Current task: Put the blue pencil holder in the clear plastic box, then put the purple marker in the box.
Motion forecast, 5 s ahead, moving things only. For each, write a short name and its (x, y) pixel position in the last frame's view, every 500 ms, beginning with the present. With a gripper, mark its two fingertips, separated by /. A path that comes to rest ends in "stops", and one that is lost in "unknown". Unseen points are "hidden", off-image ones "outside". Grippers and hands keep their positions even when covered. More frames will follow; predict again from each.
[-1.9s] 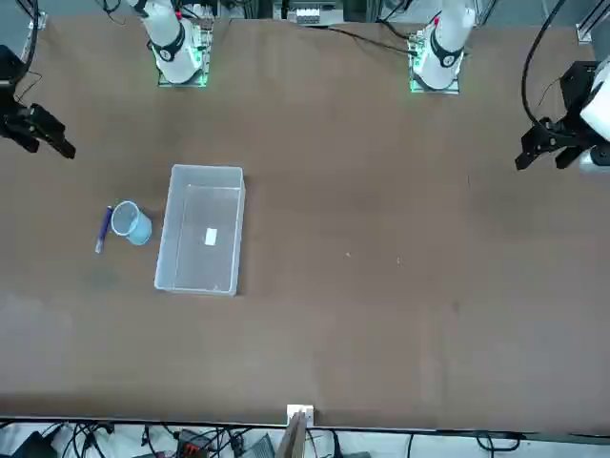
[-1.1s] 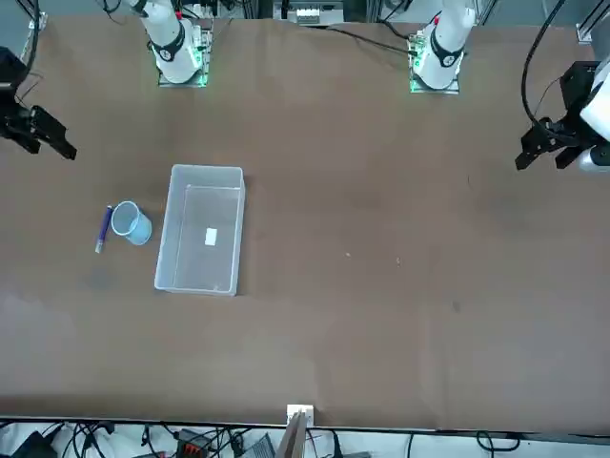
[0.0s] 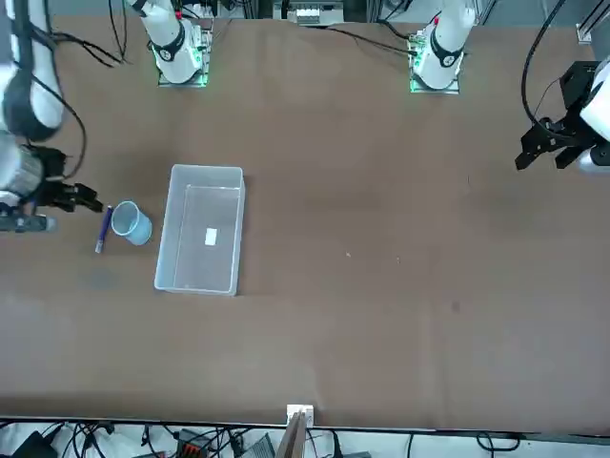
blue pencil holder: (132, 223) (132, 223) (132, 223) (132, 223) (132, 223) (132, 223) (110, 211) (138, 212) (172, 222) (208, 234) (217, 238)
left gripper: (102, 210)/(72, 210) (120, 213)/(92, 214) (119, 219)/(95, 219) (122, 219)/(102, 219) (124, 219)/(108, 220) (124, 222)/(118, 222) (100, 209)/(94, 209) (128, 211)/(122, 210) (164, 221)/(157, 220) (201, 233)/(195, 233) (210, 239)/(205, 239)

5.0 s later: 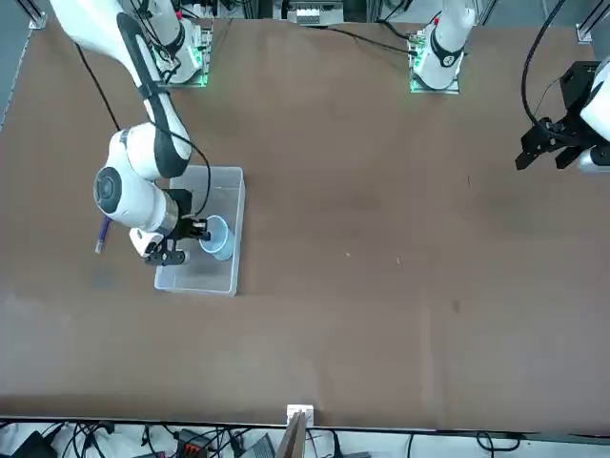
left gripper: (210, 239)/(205, 239) (212, 239)/(207, 240) (216, 239)/(208, 240) (210, 240)/(198, 240) (153, 231)/(138, 229) (126, 234)/(111, 231) (112, 241)/(101, 237) (111, 232)/(99, 228) stops

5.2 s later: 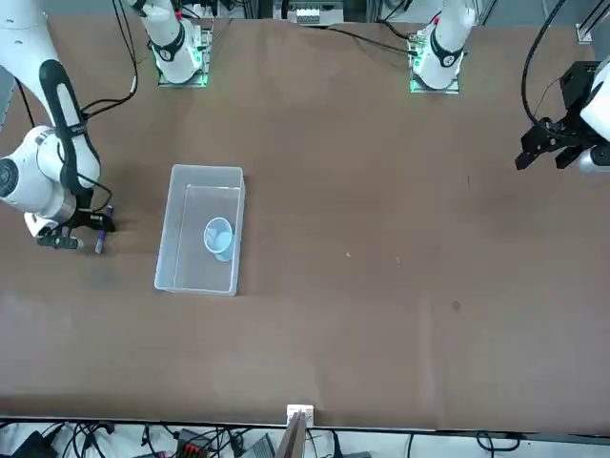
purple marker: (104, 229) (104, 230) (100, 234) (85, 231) (87, 230) (123, 232) (157, 234) (182, 238) (194, 241) (200, 243) (200, 243)
left gripper: (115, 230)/(102, 227) (112, 230)/(103, 228) (108, 233)/(100, 231) (93, 231)/(85, 230) (95, 230)/(87, 230) (131, 232)/(122, 231) (164, 234)/(156, 233) (189, 237)/(182, 236) (201, 239)/(195, 238) (205, 237)/(197, 237) (200, 235)/(187, 235)

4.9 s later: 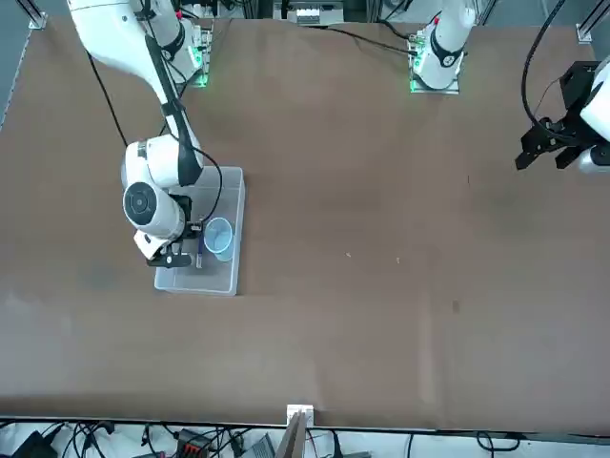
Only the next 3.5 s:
left gripper: (204, 236)/(193, 237) (186, 232)/(166, 232) (168, 229)/(139, 227) (143, 218)/(108, 216) (110, 199)/(71, 200) (91, 187)/(52, 187) (73, 174)/(32, 173) (71, 159)/(31, 159)

